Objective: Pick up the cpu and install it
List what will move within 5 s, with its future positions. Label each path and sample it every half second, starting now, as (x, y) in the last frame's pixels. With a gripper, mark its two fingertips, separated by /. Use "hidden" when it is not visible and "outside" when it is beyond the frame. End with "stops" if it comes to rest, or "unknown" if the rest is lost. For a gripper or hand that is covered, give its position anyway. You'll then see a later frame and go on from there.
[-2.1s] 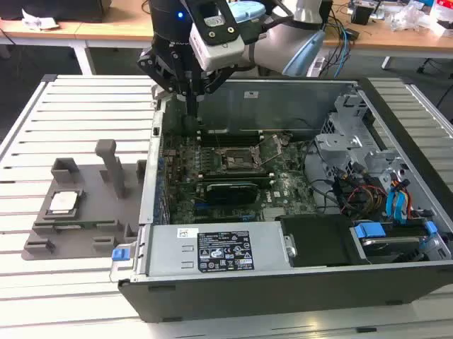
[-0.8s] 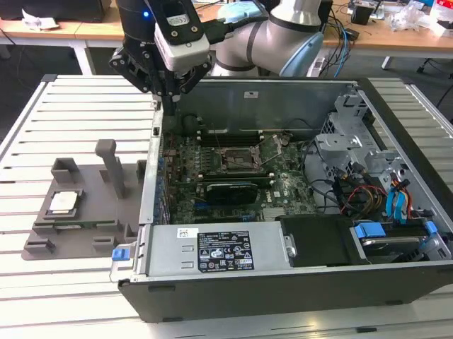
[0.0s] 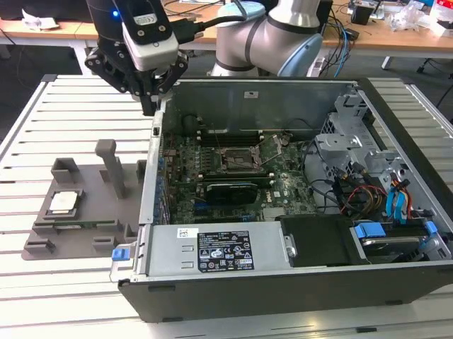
gripper: (152, 114)/(151, 114) (140, 114)/(140, 114) (134, 114)/(134, 114) (125, 114)/(124, 114) (115, 114)/(115, 114) (108, 114)/(108, 114) (102, 114)/(102, 114) (98, 115)/(97, 115) (92, 115)/(91, 115) (86, 115)/(85, 115) (80, 115)/(79, 115)

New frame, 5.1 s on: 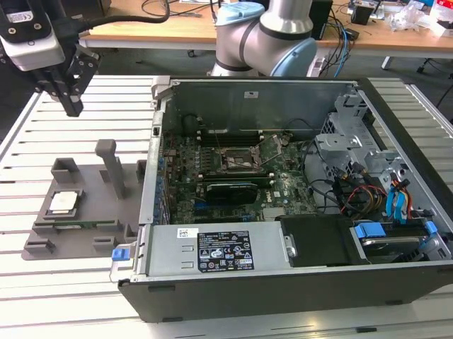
gripper: (78, 115)/(77, 115) (67, 115)/(66, 115) (60, 115)/(60, 115) (51, 115)/(51, 115) (43, 115)/(43, 115) (35, 115)/(35, 115) (30, 115)/(30, 115) (25, 116)/(25, 116) stops

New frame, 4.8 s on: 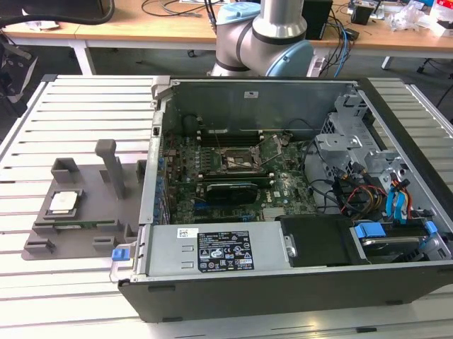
gripper: (23, 116)/(22, 116) (31, 116)/(14, 115) (37, 115)/(6, 115) (38, 118)/(7, 117) (39, 119)/(8, 118) (40, 120)/(9, 120) (41, 122)/(10, 121) (42, 124)/(12, 123) (42, 124)/(12, 124) stops

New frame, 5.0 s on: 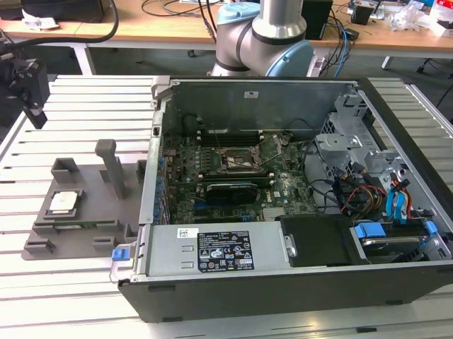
gripper: (44, 127)/(14, 126) (44, 128)/(14, 127) (45, 129)/(15, 128) (45, 130)/(16, 129) (46, 130)/(16, 130) (46, 132)/(17, 131) (47, 134)/(18, 133) (48, 135)/(19, 134) (49, 136)/(20, 135) stops

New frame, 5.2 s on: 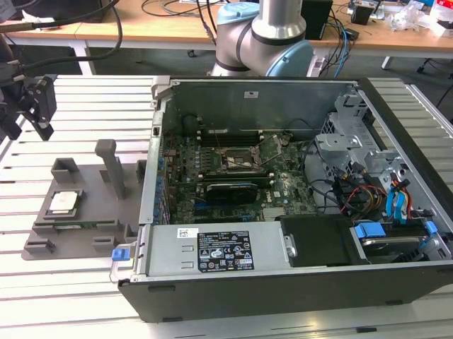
gripper: (50, 138)/(21, 138) (51, 139)/(22, 139) (51, 140)/(23, 140) (52, 142)/(24, 141) (53, 143)/(24, 142) (53, 144)/(25, 143) (54, 146)/(27, 145) (57, 150)/(29, 149) (56, 154)/(28, 155) stops

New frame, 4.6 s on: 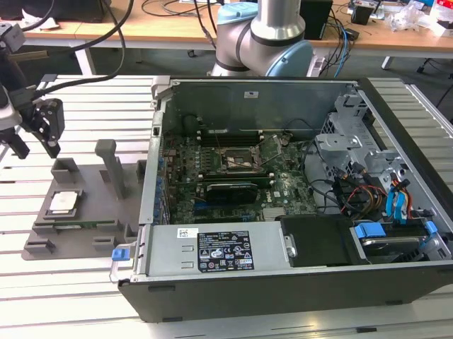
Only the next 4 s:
gripper: (58, 156)/(30, 157) (58, 157)/(30, 157) (58, 157)/(31, 158) (59, 158)/(31, 159) (59, 159)/(32, 160) (60, 160)/(32, 161) (61, 163)/(34, 164) (63, 165)/(36, 166) (64, 168)/(37, 169)

